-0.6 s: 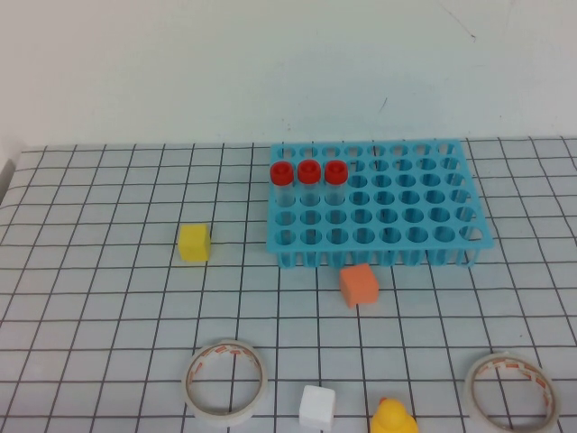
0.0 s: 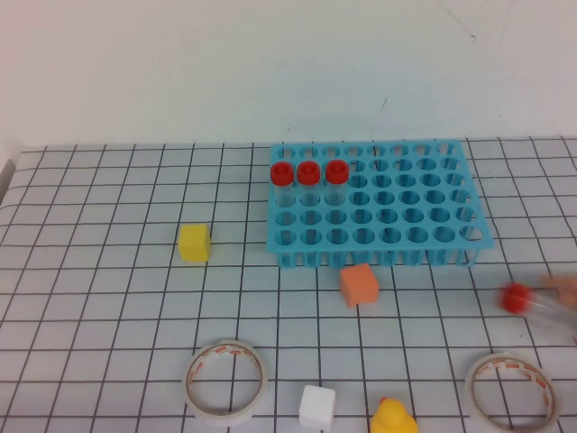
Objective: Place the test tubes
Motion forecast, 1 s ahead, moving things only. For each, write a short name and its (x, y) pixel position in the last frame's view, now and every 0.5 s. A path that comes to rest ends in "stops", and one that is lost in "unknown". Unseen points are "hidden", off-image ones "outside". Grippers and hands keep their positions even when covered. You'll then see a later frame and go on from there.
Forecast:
clear test tube with red cap: (550, 309) (270, 369) (232, 367)

